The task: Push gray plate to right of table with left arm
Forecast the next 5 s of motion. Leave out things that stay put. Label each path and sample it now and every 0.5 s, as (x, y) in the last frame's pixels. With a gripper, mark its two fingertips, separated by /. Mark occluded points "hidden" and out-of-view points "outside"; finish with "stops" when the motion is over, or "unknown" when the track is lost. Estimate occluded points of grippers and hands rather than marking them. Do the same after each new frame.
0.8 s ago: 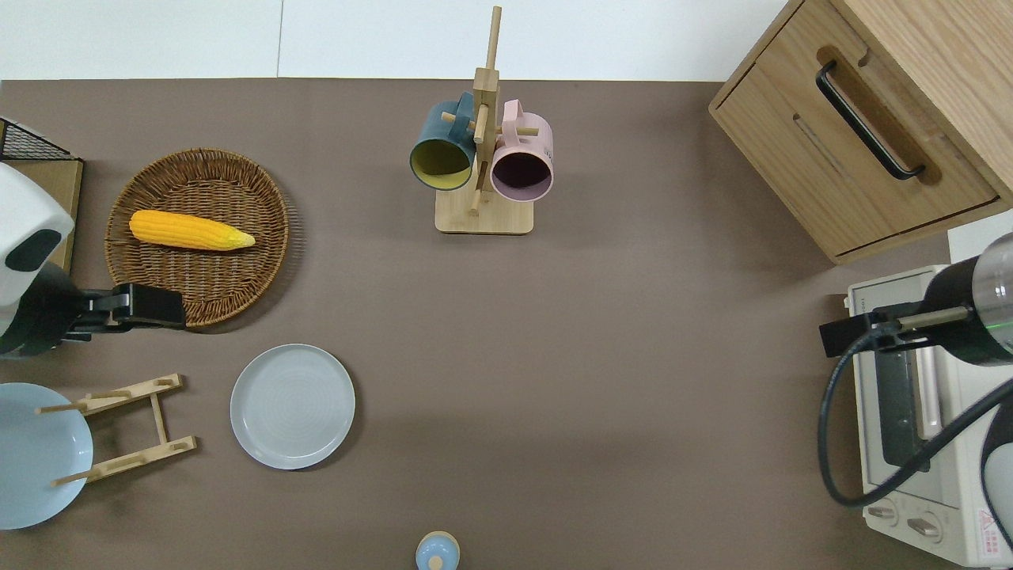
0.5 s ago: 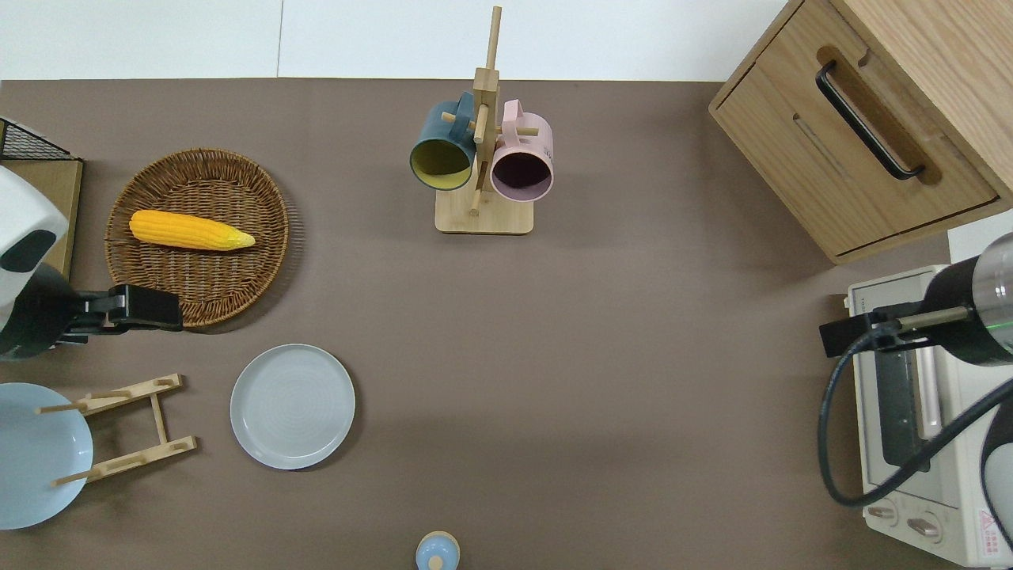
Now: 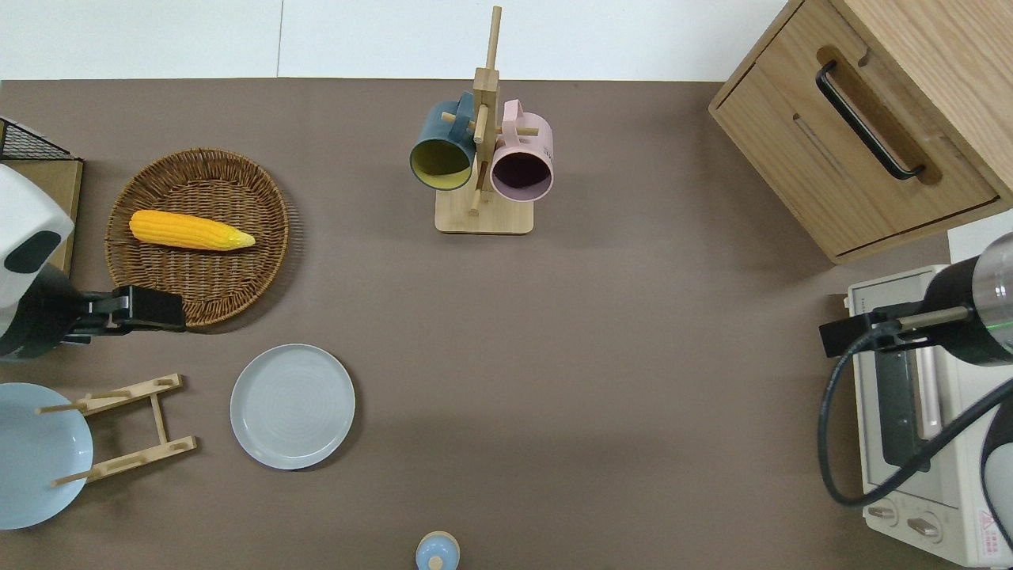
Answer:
gray plate: (293, 405) (293, 405) (293, 405) (293, 405) (293, 405) (295, 405) (341, 405) (373, 401) (437, 393) (502, 385) (537, 385)
left gripper: (184, 304)/(184, 321) (201, 320)/(201, 337) (212, 345)/(212, 360) (235, 380)/(235, 393) (254, 404)/(254, 418) (258, 413)/(258, 428) (300, 405)/(300, 418) (334, 400)/(335, 413) (404, 394)/(407, 407) (475, 390)/(479, 402) (513, 390)/(518, 402)

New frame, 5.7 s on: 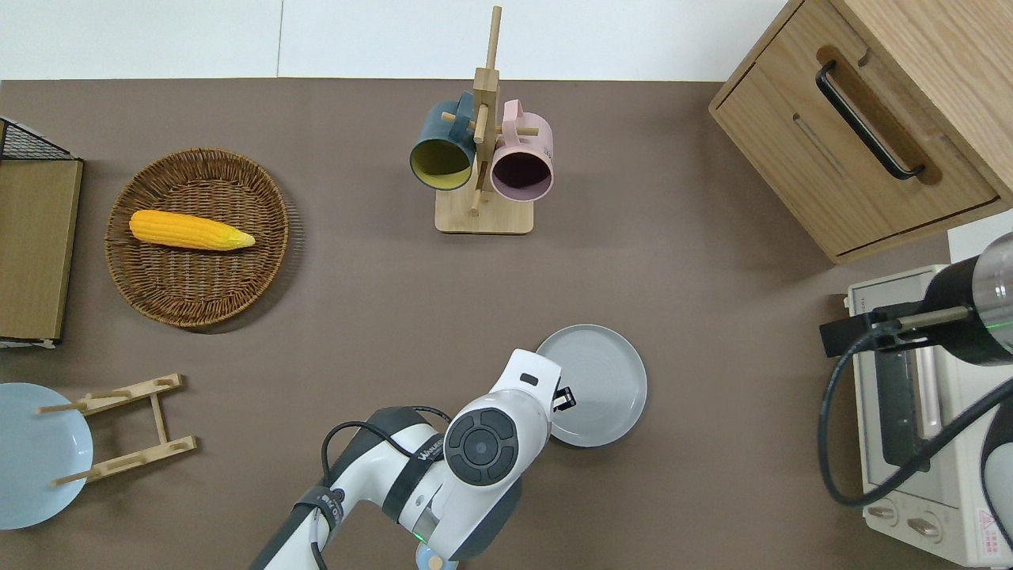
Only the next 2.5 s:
left gripper: (570, 391)/(575, 402) (549, 373)/(552, 385) (441, 341)/(442, 354) (336, 327)/(336, 340) (244, 329)/(244, 346) (160, 347)/(160, 366)

